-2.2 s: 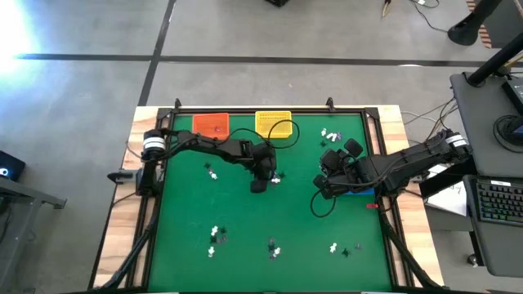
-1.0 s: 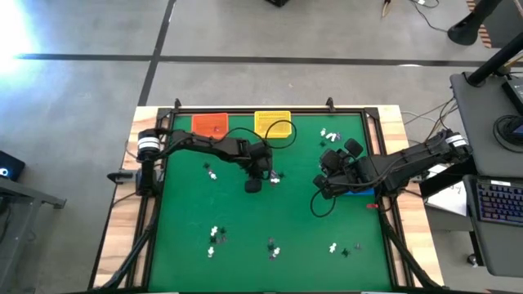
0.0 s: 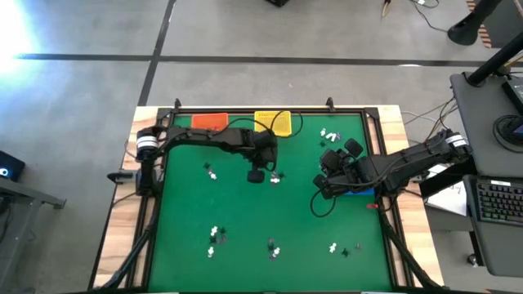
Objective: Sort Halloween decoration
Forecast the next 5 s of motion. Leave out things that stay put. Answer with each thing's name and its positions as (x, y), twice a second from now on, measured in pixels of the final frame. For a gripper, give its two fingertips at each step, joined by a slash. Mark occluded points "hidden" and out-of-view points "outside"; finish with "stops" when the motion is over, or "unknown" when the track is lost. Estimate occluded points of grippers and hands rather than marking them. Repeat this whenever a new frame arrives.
yellow basket: (273, 124) (273, 124) (273, 124) (273, 124) (273, 124) (273, 125) (265, 133) stops
black toy spider: (269, 167) hidden hidden hidden hidden hidden (257, 137) hidden (255, 142) stops
robot's left gripper: (268, 163)/(268, 163) (268, 137)/(268, 137) (264, 120)/(264, 120) (267, 124)/(267, 124) (269, 122)/(269, 122) (267, 122)/(267, 124) (252, 143)/(252, 146) (259, 134)/(259, 137) (259, 128)/(259, 131) (257, 124)/(256, 127) (265, 123)/(266, 126)
robot's right gripper: (323, 158)/(327, 154) (324, 158)/(327, 154) (323, 159)/(327, 154) (323, 158)/(327, 154) (323, 159)/(327, 154) (323, 159)/(327, 154) (323, 159)/(327, 154) (323, 159)/(327, 154) (323, 159)/(327, 154) (323, 146)/(327, 142) (331, 132)/(336, 129)

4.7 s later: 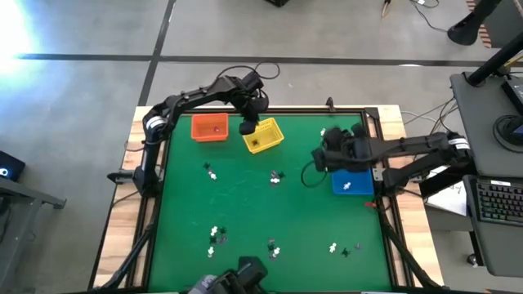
robot's left gripper: (259, 121)/(258, 124) (268, 119)/(269, 122) (271, 122)/(272, 124) (275, 121)/(276, 123) (270, 121)/(271, 124) (274, 119)/(274, 121) (279, 122)/(280, 124) (283, 125)/(283, 127) (282, 124)/(283, 127) (267, 121)/(269, 124) (258, 123)/(260, 128)

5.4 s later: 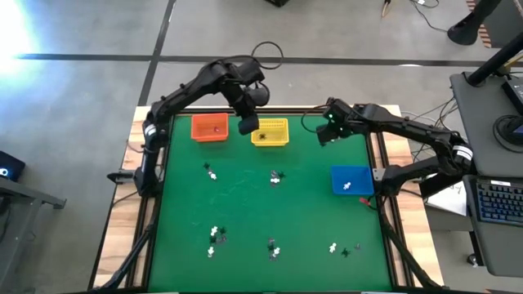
robot's left gripper: (256, 122)/(257, 128) (245, 119)/(245, 125) (238, 117)/(238, 124) (231, 125)/(232, 132) (230, 133)/(230, 140) (231, 131)/(231, 138) (230, 131)/(231, 138) (229, 132)/(230, 139) (227, 134)/(227, 141) stops
robot's right gripper: (331, 132)/(336, 130) (328, 129)/(332, 127) (324, 127)/(330, 126) (318, 127)/(327, 126) (319, 128)/(327, 128) (320, 132)/(328, 131) (320, 131)/(324, 130) (322, 129)/(322, 129) (322, 127)/(323, 127) (334, 140)/(335, 139) (338, 156)/(338, 156)

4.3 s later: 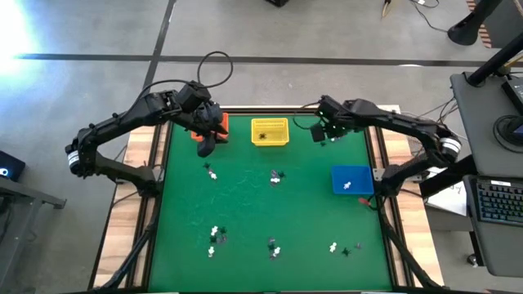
robot's right gripper: (330, 133)/(330, 133) (339, 154)/(340, 154) (338, 153)/(338, 153) (337, 149)/(341, 149) (336, 155)/(340, 154) (332, 159)/(336, 158) (334, 162)/(337, 161) stops

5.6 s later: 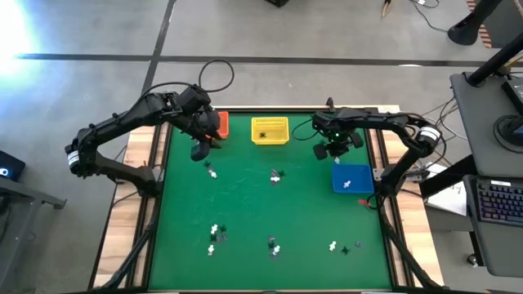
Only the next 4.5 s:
white toy ghost: (337, 159) (340, 153) (346, 169) (343, 185) stops
robot's left gripper: (221, 140)/(220, 147) (221, 140)/(220, 147) (221, 140)/(220, 147) (220, 140)/(220, 147) (216, 132)/(217, 139) (220, 136)/(224, 143) (242, 141)/(246, 147) (264, 169)/(264, 177) (271, 176)/(271, 184) (272, 180)/(272, 187)
robot's right gripper: (335, 156)/(336, 156) (339, 150)/(339, 150) (346, 165)/(346, 165) (341, 174)/(342, 174) (334, 160)/(337, 159) (329, 154)/(332, 152) stops

